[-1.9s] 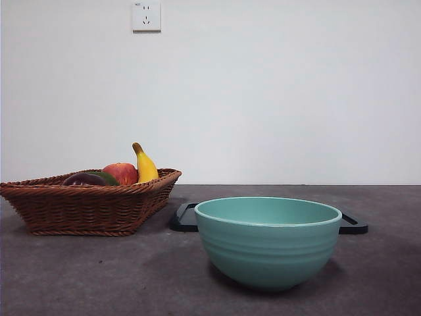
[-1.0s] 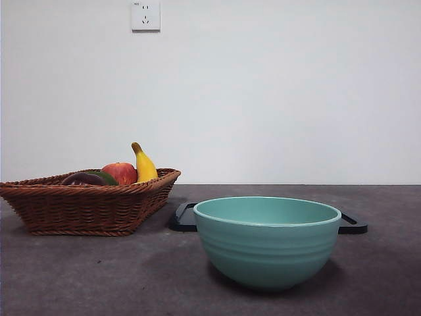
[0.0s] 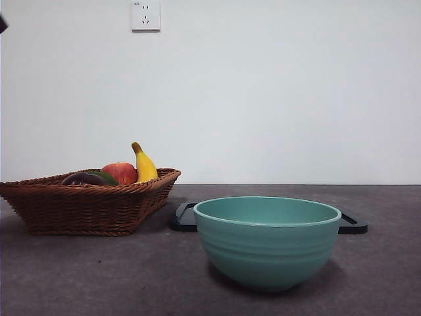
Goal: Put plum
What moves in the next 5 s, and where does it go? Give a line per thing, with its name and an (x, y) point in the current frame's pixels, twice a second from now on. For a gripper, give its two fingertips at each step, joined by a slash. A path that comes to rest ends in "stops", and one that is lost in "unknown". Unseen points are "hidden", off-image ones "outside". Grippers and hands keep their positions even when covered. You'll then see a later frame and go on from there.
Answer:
dark red plum: (84, 192) (84, 192) (84, 192) (84, 192) (84, 192) (82, 189) (115, 118) (231, 123) (261, 212) (260, 231) (265, 233)
left gripper: (0, 33)/(7, 26) (0, 13)/(9, 8) outside (49, 81)/(104, 62) (56, 156)/(110, 151) (62, 195)/(108, 193) (97, 119)/(139, 113) (206, 127)/(262, 111) (238, 214)/(293, 217) (233, 221)/(290, 220) (208, 95)/(258, 70)
right gripper: outside (401, 3)/(408, 4) (410, 19)/(418, 23) (412, 23)/(420, 28) stops

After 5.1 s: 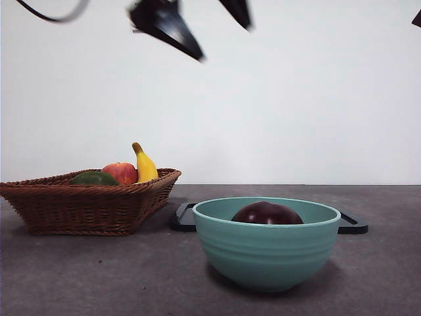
dark red plum: (267, 234) (267, 234) (267, 234) (267, 234) (267, 234) (267, 234) (268, 234) (270, 233) (271, 212) (262, 142) (258, 151)
teal ribbed bowl: (266, 243) (266, 243) (266, 243) (266, 243) (266, 243) (266, 243) (267, 243) (270, 243) (267, 222) (255, 150) (255, 157)
left gripper: (201, 59)/(249, 28) (68, 12)/(81, 1) (30, 43)/(20, 33) (32, 42)/(22, 32) stops
right gripper: (413, 23)/(420, 28) (413, 23)/(420, 28) (413, 23)/(420, 28) (393, 29)/(411, 50) (343, 78)/(382, 114) (309, 170)/(347, 186) (297, 205)/(328, 212) (303, 222)/(315, 220) (301, 200)/(314, 199) (288, 140)/(297, 140) (284, 150)/(291, 150)

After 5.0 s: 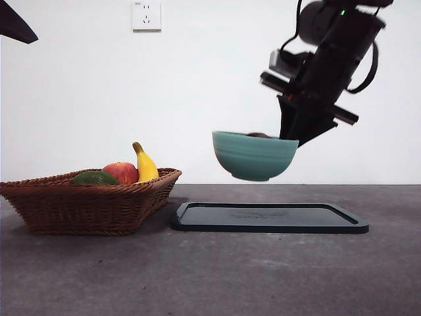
dark red plum: (258, 150) (262, 182) (259, 188) (258, 192) stops
teal ribbed bowl: (255, 155) (257, 188) (256, 194) (254, 199) stops
left gripper: (34, 41)/(24, 32) (34, 41)/(24, 32) (34, 41)/(24, 32) (34, 41)/(24, 32) (34, 41)/(24, 32) (34, 41)/(24, 32) (38, 40)/(27, 30) (39, 39)/(28, 29) (39, 39)/(28, 29) (39, 39)/(29, 29) (63, 31)/(54, 21)
right gripper: (284, 149)/(291, 149) (284, 182)/(291, 181) (282, 188)/(290, 188) (280, 193)/(291, 198) (275, 147)/(289, 151) (297, 58)/(313, 65) (362, 20)/(371, 23) (408, 17)/(419, 29) (405, 14)/(415, 41) stops

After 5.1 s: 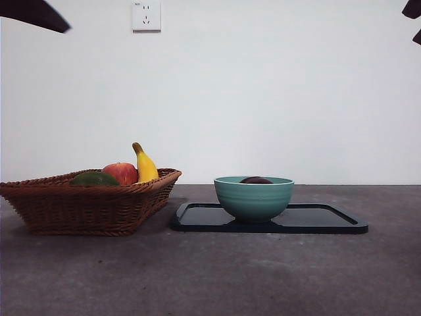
dark red plum: (256, 192) (256, 192) (256, 192) (256, 192) (253, 192) (253, 149) (253, 98) hidden hidden (86, 108) (77, 177)
left gripper: (68, 30)/(59, 20) (156, 38)/(158, 21) (220, 105)/(250, 93) (245, 170)/(275, 170) (245, 193)/(274, 193) (246, 147)/(272, 147) (245, 92)/(272, 93) outside outside (72, 101)/(108, 96) (67, 169)/(102, 168)
right gripper: (405, 14)/(414, 41) (405, 14)/(414, 41) (405, 13)/(415, 40) (413, 15)/(420, 42) stops

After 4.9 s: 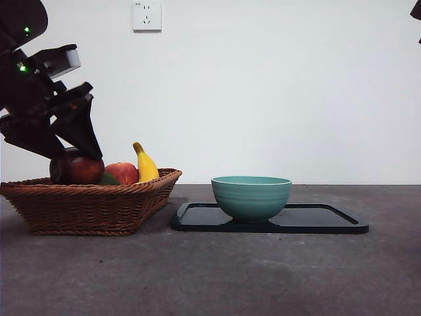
dark red plum: (77, 168) (77, 191) stops
teal ribbed bowl: (251, 199) (251, 199) (251, 199) (251, 199) (251, 199) (251, 199) (251, 199) (251, 198) (250, 188) (260, 120) (276, 96)
left gripper: (66, 160)/(101, 159) (71, 169)/(108, 165) (61, 113)/(103, 97) (7, 61)/(44, 49) (30, 36)/(38, 40) stops
right gripper: (412, 15)/(420, 42) (411, 15)/(419, 42) (407, 14)/(416, 41) (400, 11)/(408, 38) (387, 15)/(399, 41) (334, 36)/(358, 54) (297, 102)/(326, 115) (284, 170)/(305, 177) (279, 184)/(285, 184) (291, 113)/(299, 114) (311, 88)/(321, 90)

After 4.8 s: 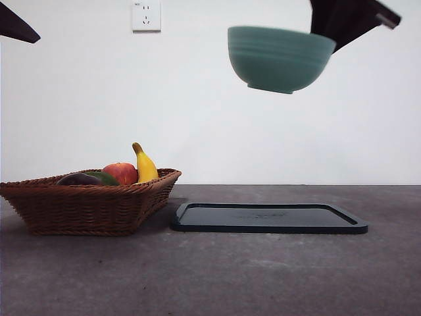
teal ribbed bowl: (280, 59) (270, 159) (272, 223) (272, 243) stops
left gripper: (30, 36)/(38, 40) (30, 36)/(38, 40) (30, 36)/(38, 40) (30, 36)/(38, 40) (30, 36)/(38, 40) (30, 36)/(38, 40) (28, 40)/(35, 42) (36, 25)/(42, 21) (43, 11)/(49, 3) outside outside
right gripper: (315, 51)/(324, 54) (304, 151)/(316, 150) (304, 206)/(316, 202) (304, 223)/(317, 218) (295, 199)/(321, 196) (323, 35)/(343, 51) (367, 11)/(377, 17) outside outside outside outside

